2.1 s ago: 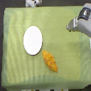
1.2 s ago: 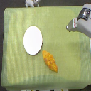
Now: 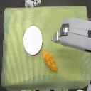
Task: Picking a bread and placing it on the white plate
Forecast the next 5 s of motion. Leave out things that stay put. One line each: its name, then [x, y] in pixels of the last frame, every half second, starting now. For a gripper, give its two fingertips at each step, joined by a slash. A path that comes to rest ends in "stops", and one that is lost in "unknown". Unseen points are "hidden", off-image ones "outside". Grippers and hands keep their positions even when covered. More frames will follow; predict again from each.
gray robot gripper: [55, 43]/[66, 43] [49, 47]/[60, 48] [44, 52]/[55, 52] [42, 55]/[53, 55] [43, 56]/[53, 56] [43, 56]/[53, 56] [43, 57]/[53, 57] [44, 57]/[52, 57] [45, 57]/[51, 57] stops

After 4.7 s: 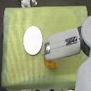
golden braided bread: [50, 59] [50, 60] [50, 53] [50, 46] [44, 41] [38, 36] [33, 34] [34, 34] stops
gray robot gripper: [45, 56]/[51, 56] [46, 57]/[51, 56] [45, 49]/[51, 49] [45, 41]/[51, 41] [39, 36]/[45, 36] [33, 31]/[39, 31] [29, 30]/[35, 30] [27, 30]/[36, 30] [26, 30]/[37, 31] [26, 30]/[37, 31] [27, 31]/[38, 31]

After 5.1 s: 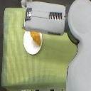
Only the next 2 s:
gray robot gripper: [27, 31]/[38, 31] [31, 28]/[43, 29] [39, 25]/[51, 27] [54, 24]/[66, 25] [67, 25]/[80, 25]

